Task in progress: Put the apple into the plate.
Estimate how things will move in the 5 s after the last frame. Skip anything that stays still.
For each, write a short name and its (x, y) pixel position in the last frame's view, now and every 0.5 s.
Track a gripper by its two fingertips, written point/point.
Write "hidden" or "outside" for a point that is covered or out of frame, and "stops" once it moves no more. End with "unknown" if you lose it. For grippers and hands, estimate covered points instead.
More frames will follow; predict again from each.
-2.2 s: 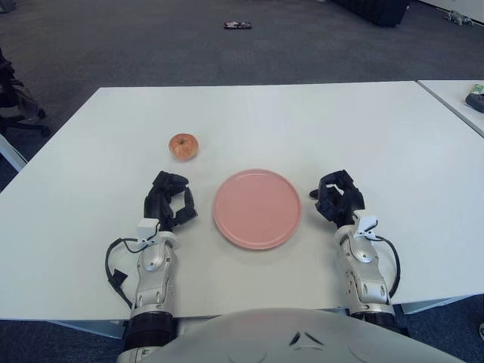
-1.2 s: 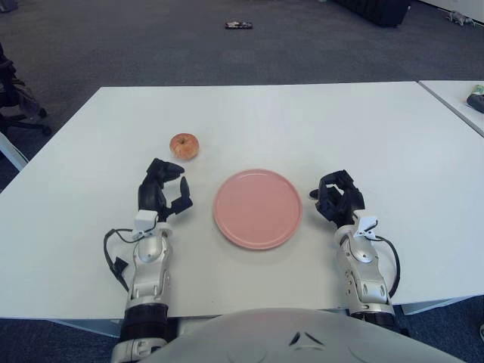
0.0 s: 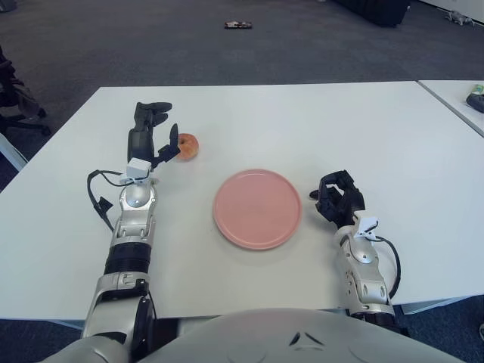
left gripper: (175, 125)/(171, 106) (187, 134)/(172, 98) (197, 150)/(181, 101) (195, 157)/(186, 107) (193, 160)/(188, 112) (192, 161)/(187, 117) (193, 162)/(188, 122) (195, 160)/(189, 123) (196, 159)/(190, 126) (196, 160)/(192, 131) (194, 164)/(194, 137)

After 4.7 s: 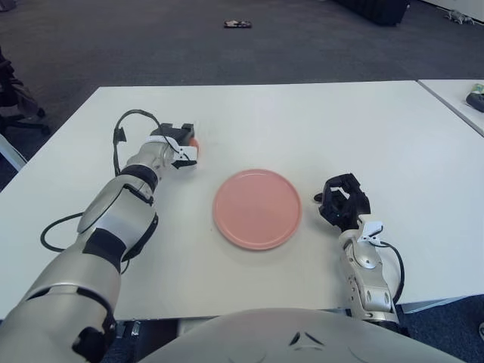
red apple: (185, 148) (183, 151) (182, 151) (181, 152) (179, 153) (181, 151) (191, 152) (199, 145) (206, 126) (221, 129) (239, 148)
left gripper: (196, 162)/(194, 134) (193, 166)/(195, 138) (192, 166)/(196, 141) (188, 166)/(194, 144) (187, 165)/(194, 145) (191, 160)/(195, 143) (201, 157)/(202, 140) (209, 147)/(208, 129) (214, 132)/(213, 111) (227, 142)/(231, 118) (243, 166)/(253, 142)

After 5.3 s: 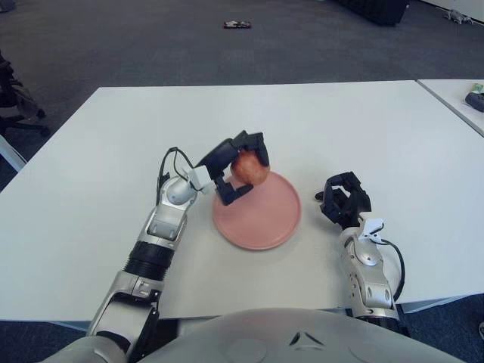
red apple: (250, 168) (255, 196) (256, 207) (258, 209) (260, 209) stops
left gripper: (252, 186)/(267, 165) (253, 214)/(273, 201) (250, 225)/(272, 221) (251, 228)/(273, 227) (253, 231)/(280, 225) (255, 235)/(290, 218) (257, 238)/(301, 210) (256, 227)/(301, 186) (247, 194)/(279, 140) (223, 168)/(239, 111) (198, 164)/(210, 130)

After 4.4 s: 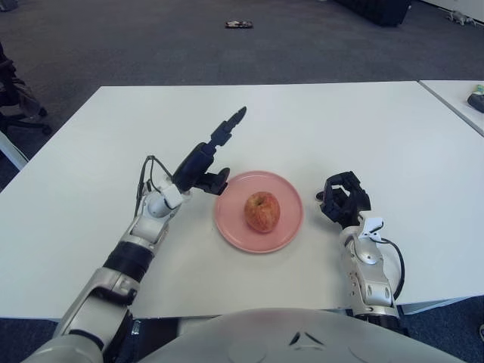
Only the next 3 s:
left gripper: (228, 169)/(245, 107) (203, 165)/(215, 126) (179, 160)/(186, 144) (182, 163)/(186, 153) (193, 166)/(194, 159) (200, 170)/(200, 163) (204, 172)/(204, 166)

